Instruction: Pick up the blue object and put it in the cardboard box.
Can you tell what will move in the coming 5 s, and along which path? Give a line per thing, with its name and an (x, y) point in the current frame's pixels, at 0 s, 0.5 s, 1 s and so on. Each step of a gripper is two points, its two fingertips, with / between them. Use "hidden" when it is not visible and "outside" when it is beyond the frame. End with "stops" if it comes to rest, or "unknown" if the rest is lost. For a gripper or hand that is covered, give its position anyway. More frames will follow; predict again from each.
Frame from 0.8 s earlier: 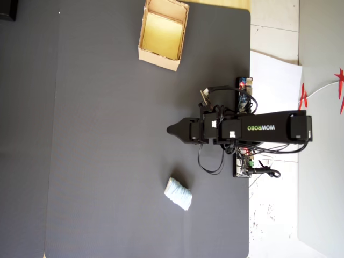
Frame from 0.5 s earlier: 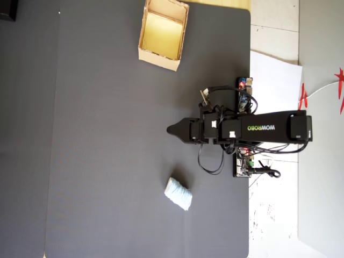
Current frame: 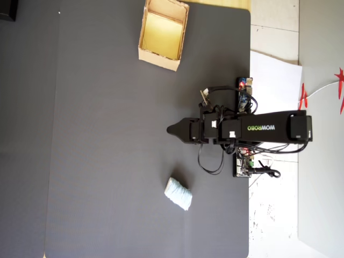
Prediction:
black robot gripper: (167, 130)/(169, 130) (167, 130)/(169, 130) (167, 130)/(169, 130) (167, 130)/(169, 130) (167, 130)/(169, 130) (170, 152)/(173, 151) (177, 176)/(179, 174) (183, 189)/(185, 186) (181, 200)/(187, 187) (177, 203)/(187, 186) (174, 200)/(184, 185)

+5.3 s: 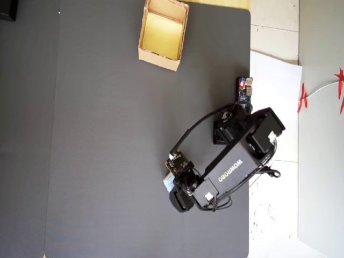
light blue yarn spool: (177, 189) (172, 163) (167, 138) (163, 111) (163, 78) (166, 63) (168, 48) (169, 42) stops
black robot gripper: (171, 198)/(182, 184) (165, 170)/(179, 162) (159, 142)/(175, 139) (154, 112)/(172, 115) (155, 73)/(170, 84) (157, 50)/(169, 71) (158, 27)/(169, 58) (153, 49)/(161, 72) (145, 101)/(149, 106) (156, 129)/(159, 129) (167, 135)/(169, 135)

